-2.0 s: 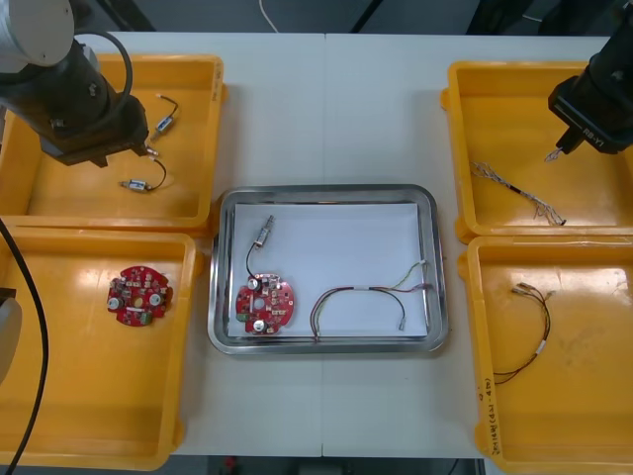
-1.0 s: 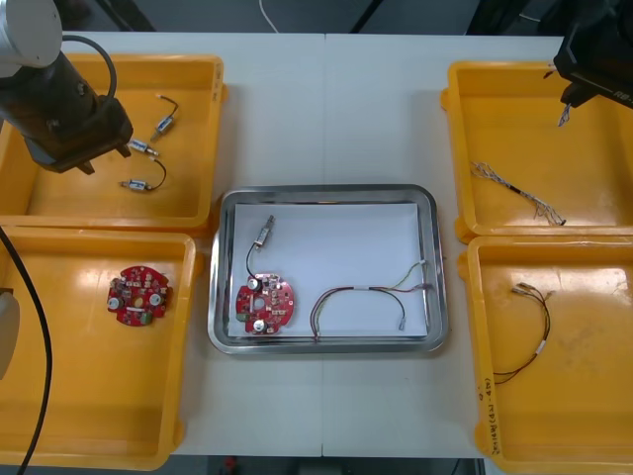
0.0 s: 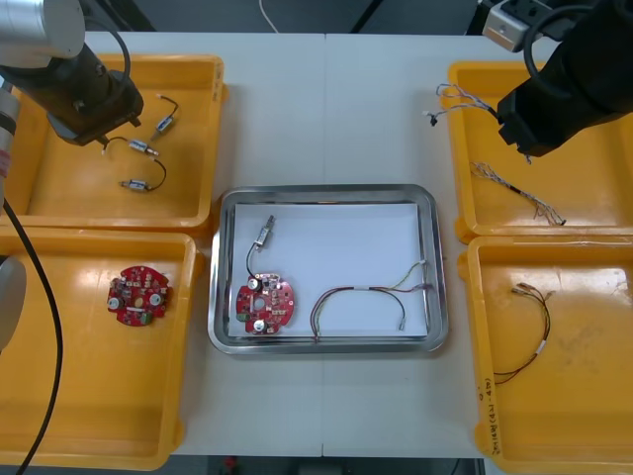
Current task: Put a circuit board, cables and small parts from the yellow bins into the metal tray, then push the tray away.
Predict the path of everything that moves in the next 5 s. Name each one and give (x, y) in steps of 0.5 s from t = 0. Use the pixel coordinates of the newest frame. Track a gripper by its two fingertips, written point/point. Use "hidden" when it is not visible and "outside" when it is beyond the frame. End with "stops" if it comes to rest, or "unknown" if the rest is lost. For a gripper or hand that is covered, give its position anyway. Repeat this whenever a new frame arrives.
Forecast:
white wire bundle: (484, 116) (447, 158) (409, 203) (386, 228) (372, 238) (367, 242) stops
small silver motor with wire: (136, 145) (136, 145) (136, 146) (135, 148) (132, 150) (129, 152) (122, 145) (112, 127) (110, 132) (118, 134) (120, 141)
robot's left gripper: (136, 126)/(108, 142) (137, 130)/(111, 145) (142, 138)/(116, 152) (144, 142)/(119, 155) (133, 145)/(132, 146) (133, 145)/(132, 145) (123, 136)/(122, 137) (111, 121)/(110, 122) (109, 126)/(108, 126) (118, 127)/(118, 127) (124, 142)/(123, 143)
robot's right gripper: (506, 137)/(507, 137) (471, 173)/(471, 173) (427, 197)/(427, 197) (407, 224)/(407, 223) (389, 231)/(389, 231) (384, 246)/(384, 230) (386, 255)/(386, 224) (403, 252)/(404, 220) (430, 192)/(444, 159) (515, 152)/(544, 129) (589, 190)/(625, 178)

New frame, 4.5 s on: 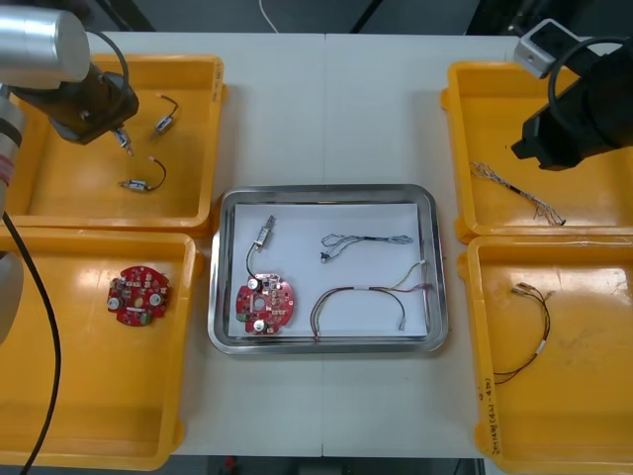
small silver motor with wire: (118, 134) (120, 141) (122, 149) (124, 154) (124, 154) (125, 154) (125, 154) hidden hidden hidden hidden
robot's left gripper: (118, 127)/(118, 127) (124, 142)/(123, 143) (136, 138)/(112, 153) (132, 139)/(105, 154) (113, 128)/(84, 144) (120, 152)/(91, 169) (127, 161)/(102, 179) (143, 174)/(119, 191) (155, 180)/(131, 196) (150, 182)/(142, 187) (147, 179)/(139, 184)
robot's right gripper: (515, 152)/(544, 129) (589, 190)/(625, 178) outside outside outside (631, 277)/outside outside stops

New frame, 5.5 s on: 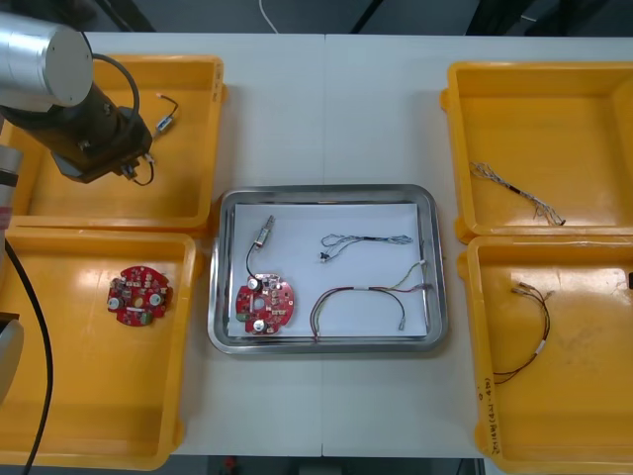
small silver motor with wire: (131, 169) (147, 166) (194, 186) (250, 211) (294, 232) (295, 235) stops
robot's left gripper: (133, 166)/(124, 171) (143, 163)/(133, 167) (214, 156)/(203, 159) (278, 202)/(267, 202) (303, 230)/(293, 230) (303, 233)/(294, 233) (310, 234)/(285, 233) (311, 238)/(280, 236) (304, 210)/(269, 210) (272, 182)/(236, 186) (194, 165)/(159, 173)

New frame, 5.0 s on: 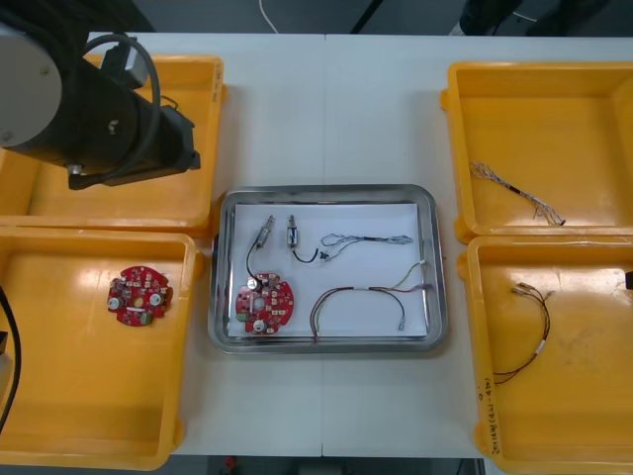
robot's left gripper: (194, 165)/(159, 173) (116, 186)/(81, 197) (72, 221)/(36, 229) (60, 256)/(22, 264) stops
robot's right gripper: (628, 282)/outside (613, 278)/outside (548, 262)/(582, 253) (470, 262)/(498, 242) (406, 302)/(426, 271) (381, 328)/(393, 292) (358, 341)/(364, 303) (334, 353)/(337, 315) (327, 362)/(328, 326) (331, 373)/(329, 338) (327, 355)/(326, 345)

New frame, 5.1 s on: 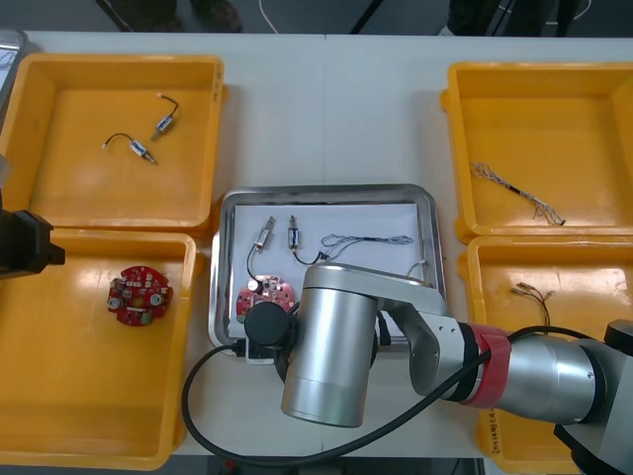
white wire bundle: (365, 242) (364, 224) (362, 205) (361, 187) (365, 167) (364, 146) (363, 139) hidden hidden hidden hidden
small silver motor with wire: (297, 240) (296, 222) (296, 204) (296, 186) (301, 166) (300, 147) (303, 132) (313, 116) (307, 109) (309, 100) (308, 96)
metal tray: (327, 268) (327, 248) (327, 229) (327, 209) (333, 188) (332, 167) (334, 153) (337, 139) (333, 132) (334, 122) (333, 117)
red circuit board: (265, 304) (266, 284) (268, 265) (269, 245) (275, 224) (274, 203) (277, 187) (283, 170) (277, 162) (280, 151) (278, 147)
small silver motor with wire: (260, 241) (260, 224) (261, 207) (261, 190) (266, 169) (266, 150) (270, 134) (281, 117) (276, 109) (279, 100) (276, 97)
red and black branched cable: (368, 296) (368, 276) (368, 256) (368, 236) (372, 214) hidden hidden (375, 166) (370, 159) (372, 149) (370, 143)
robot's right gripper: (327, 353)/(327, 343) (322, 338)/(322, 328) (329, 309)/(328, 300) (331, 284)/(330, 276) (336, 260)/(336, 252) (336, 236)/(335, 228) (336, 220)/(335, 212) (339, 208)/(339, 200) (332, 198)/(332, 191) (332, 188)/(333, 181) (332, 182)/(332, 174)

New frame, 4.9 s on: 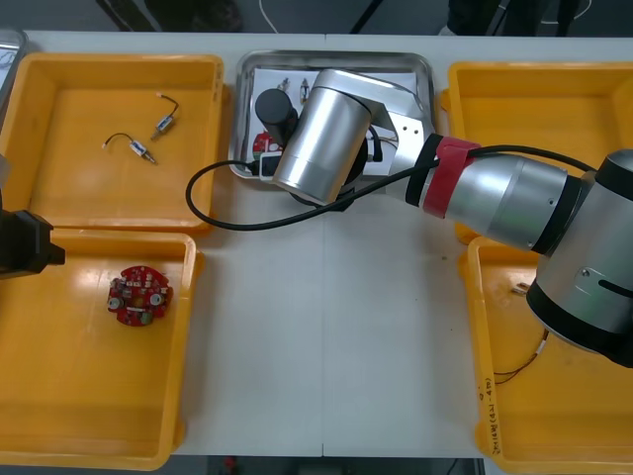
robot's right gripper: (331, 182)/(331, 175) (332, 191)/(333, 162) (336, 196)/(341, 164) (325, 183)/(344, 152) (379, 191)/(408, 170) (468, 200)/(501, 195) (543, 213)/(578, 217) (593, 252)/(631, 260) (612, 271)/outside stops

